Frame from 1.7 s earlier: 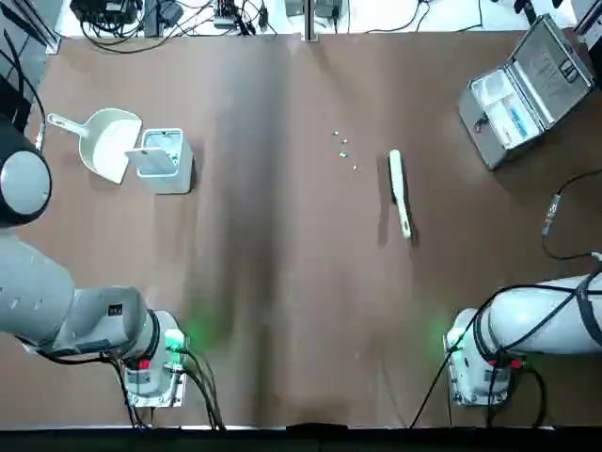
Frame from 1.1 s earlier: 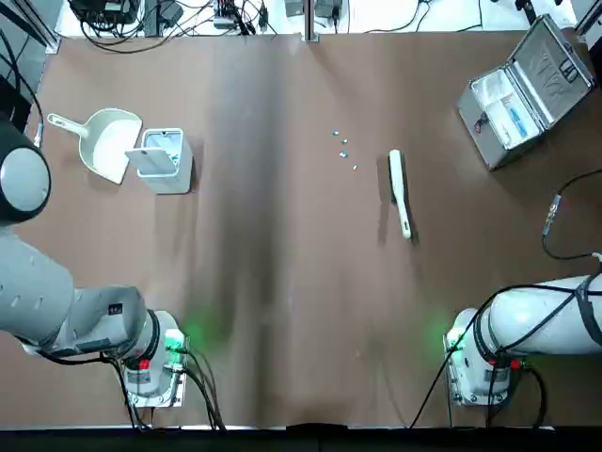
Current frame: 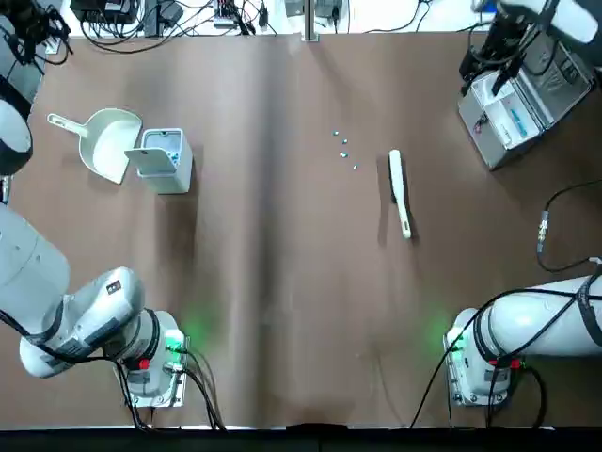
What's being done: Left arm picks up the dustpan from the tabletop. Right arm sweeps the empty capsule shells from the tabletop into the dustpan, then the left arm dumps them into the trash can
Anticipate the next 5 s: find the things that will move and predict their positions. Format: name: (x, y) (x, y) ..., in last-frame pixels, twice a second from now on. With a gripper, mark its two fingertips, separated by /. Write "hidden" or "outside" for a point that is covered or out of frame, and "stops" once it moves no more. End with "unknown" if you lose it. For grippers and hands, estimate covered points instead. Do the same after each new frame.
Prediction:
pale green dustpan: (103, 143) (103, 143) (103, 143) (103, 143) (103, 143) (103, 143) (103, 143) (103, 145) (99, 141) (92, 112) (87, 77)
left gripper: (34, 68)/(66, 47) (42, 96)/(67, 73) (50, 124)/(68, 99) (54, 135)/(70, 110) (59, 139)/(74, 114) (61, 135)/(72, 117) (63, 131)/(69, 121) (64, 131)/(69, 123) (60, 124)/(65, 117) (50, 95)/(55, 87) (42, 58)/(46, 51)
right gripper: (463, 94)/(495, 94) (433, 134)/(462, 133) (402, 174)/(430, 172) (392, 198)/(418, 195) (392, 206)/(415, 203) (394, 209)/(412, 206) (396, 211)/(408, 209) stops

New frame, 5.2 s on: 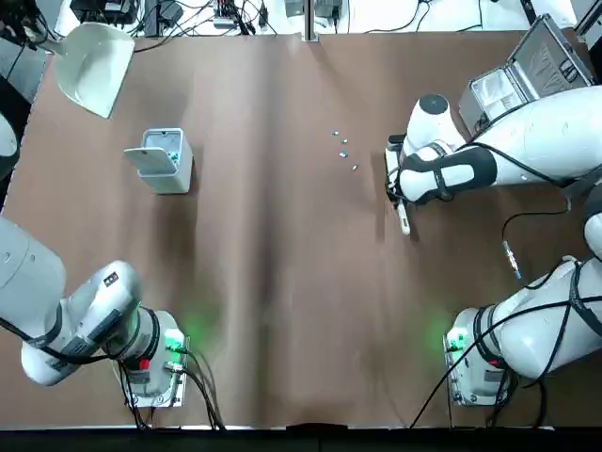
pale green dustpan: (87, 67) (128, 55) (194, 68) (230, 93) (266, 118) (286, 139) (295, 150) (298, 145) stops
white hand brush: (397, 190) (394, 173) (391, 153) (387, 145) (382, 137) (379, 139) (372, 150) (362, 157) (352, 157) (341, 157) (332, 159)
left gripper: (40, 46)/(45, 39) (80, 35)/(85, 27) (148, 52)/(152, 44) (186, 79)/(190, 72) (224, 107)/(228, 99) (249, 125)/(253, 118) (260, 135)/(264, 128) (264, 135)/(267, 127) stops
right gripper: (395, 207)/(405, 205) (390, 189)/(400, 188) (387, 170)/(397, 170) (382, 163)/(392, 164) (377, 156)/(387, 157) (372, 158)/(382, 159) (366, 167)/(377, 168) (356, 172)/(366, 173) (345, 172)/(355, 174) (334, 172)/(344, 174) (324, 174)/(335, 176)

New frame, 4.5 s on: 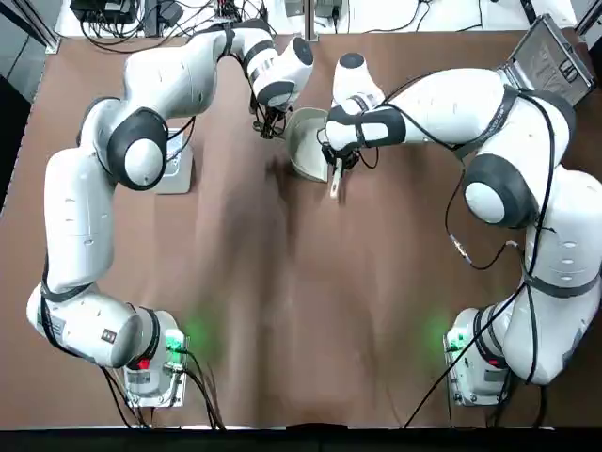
pale green dustpan: (301, 143) (301, 143) (301, 143) (301, 143) (301, 143) (301, 143) (301, 143) (301, 142) (301, 139) (300, 122) (290, 83)
white hand brush: (340, 157) (331, 159) (322, 161) (314, 165) (309, 165) (309, 160) (313, 155) (316, 149) (324, 140) (345, 123) (371, 123)
blue capsule shell: hidden hidden hidden hidden hidden hidden hidden hidden hidden (310, 104) (297, 67)
blue capsule shell: hidden hidden hidden hidden hidden hidden hidden hidden hidden (299, 114) (287, 81)
blue capsule shell: hidden hidden hidden hidden hidden hidden hidden hidden (308, 150) (306, 134) (291, 100)
blue capsule shell: hidden hidden hidden hidden hidden hidden hidden hidden (310, 153) (308, 137) (292, 102)
left gripper: (269, 136)/(272, 128) (269, 136)/(272, 128) (269, 136)/(272, 128) (269, 136)/(272, 128) (269, 136)/(272, 128) (269, 136)/(272, 128) (269, 135)/(272, 128) (268, 135)/(271, 127) (266, 131)/(269, 124) (262, 118)/(264, 110) (248, 89)/(249, 80)
right gripper: (333, 172)/(343, 174) (324, 174)/(334, 176) (314, 176)/(325, 178) (305, 178)/(316, 181) (300, 178)/(311, 181) (301, 173)/(311, 176) (304, 169)/(315, 171) (309, 163)/(319, 165) (317, 154)/(327, 155) (339, 138)/(350, 138) (367, 139)/(379, 137)

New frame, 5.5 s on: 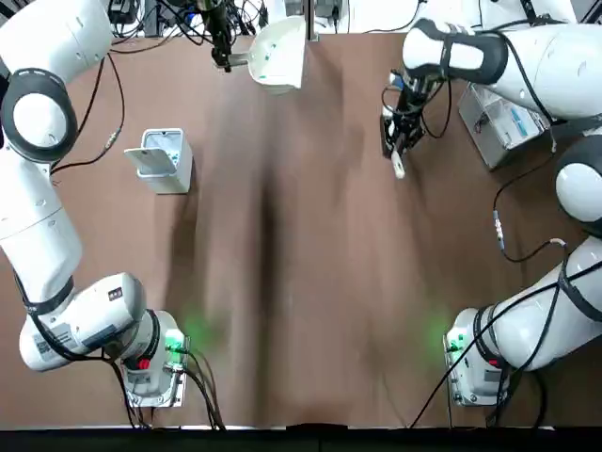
pale green dustpan: (270, 56) (234, 48) (202, 45) (183, 49) (167, 52) (155, 54) (150, 52) (147, 50) (138, 53) (135, 61) (137, 77)
white hand brush: (391, 140) (404, 169) (414, 198) (411, 190) stops
blue capsule shell: (276, 44) (240, 40) (208, 37) (189, 36) (173, 36) (160, 36) (154, 36) (145, 40) (132, 59) (125, 79) (129, 101)
blue capsule shell: (267, 57) (233, 50) (202, 45) (183, 44) (167, 43) (155, 42) (149, 41) (144, 60) (132, 71) (127, 85) (132, 108)
blue capsule shell: (266, 75) (227, 68) (193, 64) (173, 64) (156, 65) (146, 67) (140, 65) (139, 63) (134, 82) (133, 100) (135, 114)
blue capsule shell: (267, 77) (229, 70) (195, 66) (173, 68) (156, 70) (146, 71) (143, 82) (142, 86) (137, 94) (136, 105) (140, 120)
left gripper: (227, 65)/(228, 56) (191, 53)/(192, 44) (159, 44)/(161, 36) (138, 40)/(140, 32) (120, 38)/(123, 29) (108, 38)/(112, 29) (103, 37)/(107, 28) (101, 37)/(104, 28) (93, 38)/(97, 30) (89, 41)/(93, 33) (90, 46)/(95, 39)
right gripper: (388, 157)/(401, 153) (403, 186)/(414, 183) (412, 215)/(423, 212) (408, 207)/(420, 205) (406, 203)/(417, 202) (405, 206)/(417, 204) (405, 206)/(417, 204) (405, 206)/(418, 204) (402, 205)/(421, 204) (402, 184)/(428, 185) (416, 117)/(446, 124)

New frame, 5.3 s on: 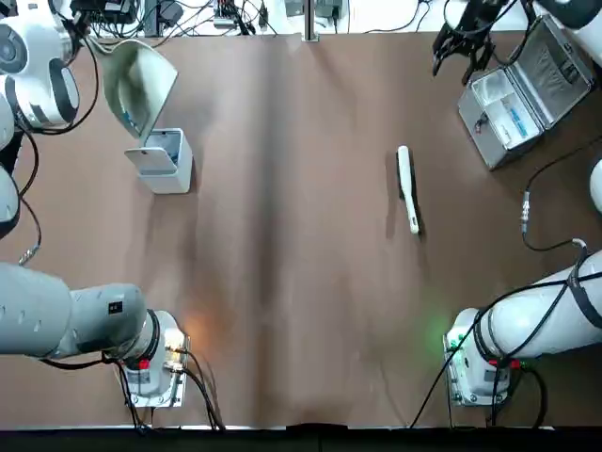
pale green dustpan: (133, 86) (131, 87) (133, 80) (133, 80) (131, 88) (127, 81) (126, 71) (125, 61) (124, 56) (124, 63) (124, 70)
left gripper: (88, 47)/(94, 40) (84, 44)/(90, 38) (86, 36)/(92, 29) (85, 36)/(90, 29) (83, 43)/(88, 37) (80, 36)/(86, 30) (80, 34)/(85, 28) (79, 33)/(84, 26) (79, 35)/(84, 27) (81, 46)/(85, 39) (82, 57)/(86, 50)
right gripper: (434, 75)/(464, 85) (460, 26)/(493, 34) (487, 5)/(516, 11) outside outside outside outside outside outside outside outside

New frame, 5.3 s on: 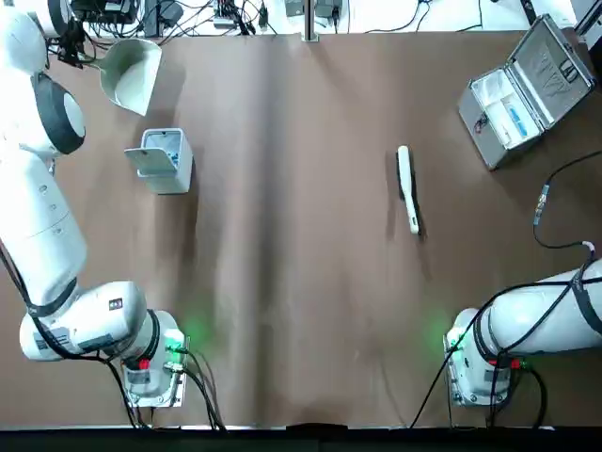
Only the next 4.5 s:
pale green dustpan: (124, 74) (117, 92) (117, 115) (113, 121) (112, 125) (113, 129) stops
left gripper: (83, 63)/(87, 56) (76, 82)/(80, 74) (78, 106)/(81, 98) (75, 113)/(78, 106) (72, 119)/(77, 107) (71, 126)/(76, 107) (56, 115)/(66, 87) (46, 69)/(65, 42) outside outside

